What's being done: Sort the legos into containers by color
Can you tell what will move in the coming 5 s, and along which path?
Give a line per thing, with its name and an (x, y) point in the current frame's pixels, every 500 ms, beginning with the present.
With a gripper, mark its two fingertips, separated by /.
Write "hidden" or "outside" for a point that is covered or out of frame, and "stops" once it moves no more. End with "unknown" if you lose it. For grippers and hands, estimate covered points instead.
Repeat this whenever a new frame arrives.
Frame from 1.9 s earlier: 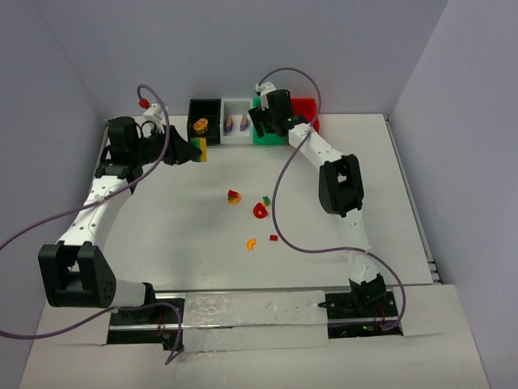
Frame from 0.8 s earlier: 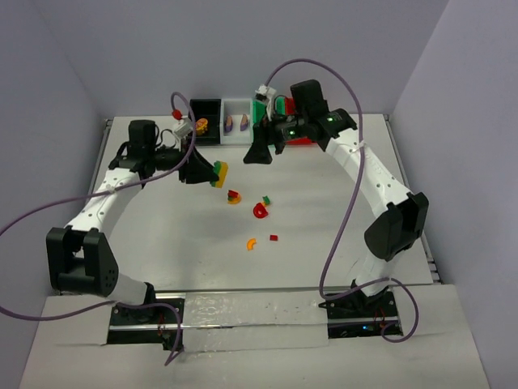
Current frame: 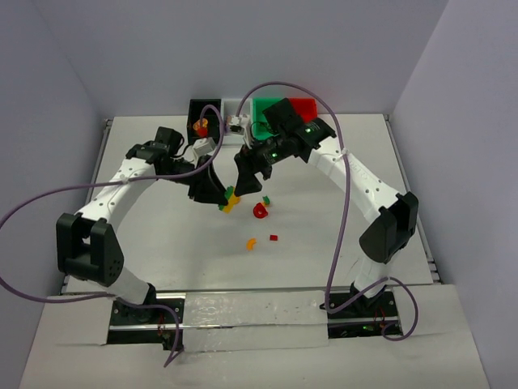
long green brick: (226, 198) (227, 196) (226, 198) (257, 152) (254, 120) (239, 122) (235, 123) (231, 123) (228, 125) (233, 142) (236, 176)
long yellow brick: (231, 201) (232, 200) (232, 201) (261, 157) (256, 127) (241, 129) (235, 130) (232, 130) (229, 131) (234, 148) (232, 182)
robot's left gripper: (230, 197)/(228, 202) (231, 194)/(230, 199) (230, 195)/(229, 201) (199, 157)/(205, 168) (214, 150)/(213, 144) (228, 140)/(226, 131) (228, 136)/(226, 129) (228, 135)/(226, 129) (227, 133)/(226, 128) (229, 139)/(229, 136) (232, 175)/(231, 180)
robot's right gripper: (234, 194)/(241, 178) (231, 197)/(237, 183) (230, 195)/(231, 189) (259, 149)/(264, 147) (260, 118)/(264, 123) (247, 122)/(251, 127) (239, 123)/(243, 129) (236, 122)/(240, 128) (233, 125)/(237, 131) (230, 127)/(241, 139) (255, 166)/(262, 151)

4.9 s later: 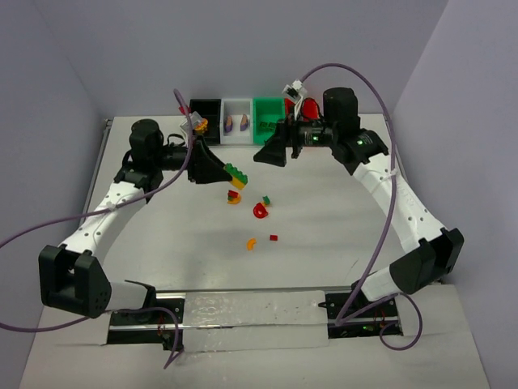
long green brick: (236, 173) (236, 190) (238, 194) (240, 196) (250, 167) (261, 132) (265, 123) (266, 128) stops
long yellow brick: (232, 178) (231, 195) (235, 201) (235, 202) (227, 192) (213, 175) (201, 157) (192, 150) (187, 135) (195, 111) (199, 115)
robot's left gripper: (232, 172)/(232, 176) (233, 186)/(231, 192) (236, 191)/(234, 197) (236, 192)/(235, 198) (233, 201)/(231, 207) (208, 166)/(212, 170) (195, 154)/(202, 157) (186, 148)/(194, 149) (177, 133)/(186, 133) (188, 107)/(196, 107) (194, 101)/(202, 101)
robot's right gripper: (253, 157)/(264, 144) (244, 200)/(247, 184) (235, 201)/(237, 188) (235, 198)/(236, 192) (253, 170)/(255, 164) (256, 131)/(263, 127) (262, 115)/(270, 114) (260, 115)/(272, 114) (252, 113)/(275, 111) (275, 106)/(302, 100) (280, 143)/(306, 136)

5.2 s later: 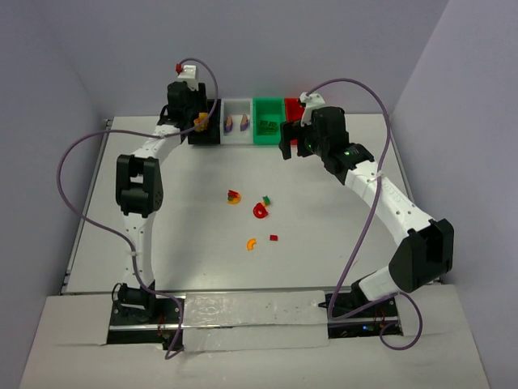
rounded orange piece: (234, 199) (234, 199) (234, 199) (234, 199) (234, 199) (234, 199) (234, 199) (234, 199) (235, 191) (238, 165) (234, 162)
small green brick: (231, 198) (231, 198) (231, 198) (231, 198) (231, 198) (231, 198) hidden hidden hidden (236, 159) (233, 157)
small red brick: (233, 194) (233, 194) (233, 194) (233, 194) (233, 194) (233, 194) hidden hidden hidden (242, 161) (238, 161)
robot's left gripper: (192, 97)/(206, 98) (199, 105)/(213, 112) (227, 168)/(229, 180) (235, 183)/(234, 192) (231, 181)/(231, 191) (193, 163)/(197, 172) (184, 162)/(188, 170) (184, 162)/(188, 171) (182, 168)/(189, 173) (205, 171)/(214, 170) (216, 168)/(224, 165)
robot's right gripper: (281, 145)/(306, 137) (284, 155)/(308, 146) (291, 162)/(314, 154) (297, 163)/(319, 156) (291, 167)/(312, 159) (231, 188)/(242, 175) (230, 199)/(235, 189) (231, 196)/(233, 191) (236, 187)/(238, 185) (240, 159)/(243, 159) (236, 158)/(239, 159)

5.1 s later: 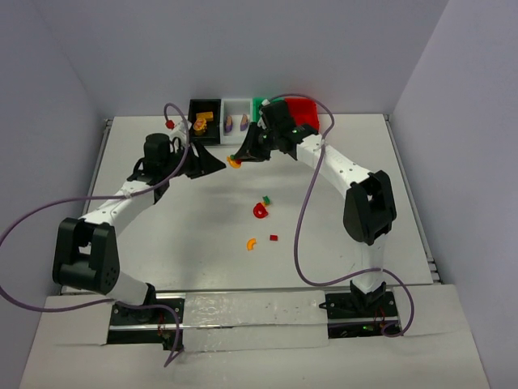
rounded orange piece: (234, 162) (231, 164) (230, 167) (229, 167) (226, 165) (221, 155) (224, 152) (225, 154) (228, 163) (235, 177) (236, 182)
small green brick: (233, 157) (231, 160) (229, 162) (228, 162) (227, 161) (223, 152) (227, 149) (227, 151) (231, 159) (235, 172) hidden
small red brick: (238, 160) (236, 163) (234, 166) (234, 164) (241, 159) hidden hidden (302, 126) (302, 126) hidden hidden
robot's left gripper: (217, 167)/(225, 165) (223, 168)/(230, 166) (224, 167)/(230, 165) (227, 168)/(228, 168) (223, 167)/(224, 167) (218, 157)/(218, 157) (221, 155)/(221, 155) (221, 155)/(221, 155) (224, 163)/(225, 163) (230, 178)/(230, 178) (232, 183)/(232, 183)
robot's right gripper: (236, 158)/(239, 159) (234, 160)/(237, 161) (231, 164)/(234, 165) (231, 162)/(234, 163) (238, 156)/(241, 157) (284, 127)/(287, 127) (297, 117)/(305, 117) (287, 116)/(304, 115) (260, 130)/(270, 119) (234, 173)/(238, 158) (234, 182)/(237, 166)

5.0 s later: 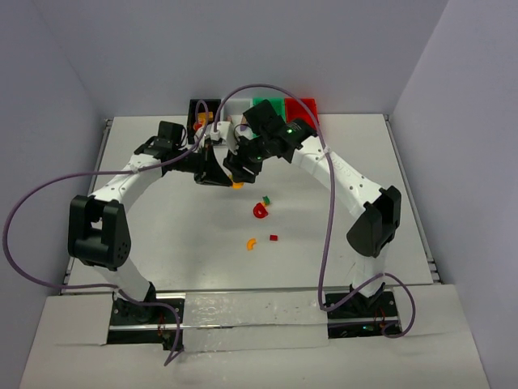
rounded orange piece: (236, 182) (235, 182) (235, 182) (234, 182) (234, 182) (233, 181) (233, 181) (228, 183) (228, 185) stops
robot's right gripper: (234, 182)/(237, 166) (234, 184)/(237, 169) (232, 184)/(235, 168) (231, 184)/(234, 170) (232, 181)/(233, 174) (230, 180)/(232, 172) (230, 179)/(233, 172) (235, 178)/(244, 155) (223, 178)/(228, 159) (224, 187)/(228, 171) (227, 187)/(231, 172)

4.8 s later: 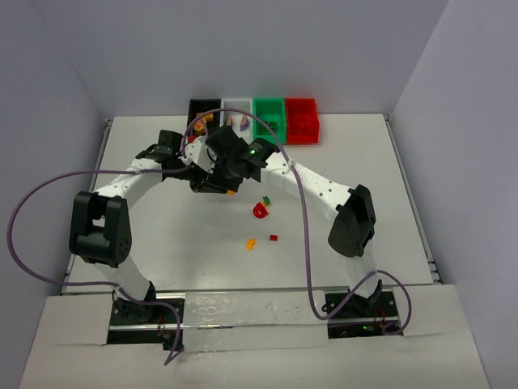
robot's right gripper: (227, 186)/(230, 172) (228, 188)/(231, 174) (229, 191)/(231, 180) (229, 188)/(230, 184) (228, 184)/(229, 180) (227, 183)/(229, 179) (226, 186)/(227, 182) (227, 187)/(228, 183) (224, 190)/(226, 186) (225, 187)/(226, 183) (226, 186)/(227, 181)

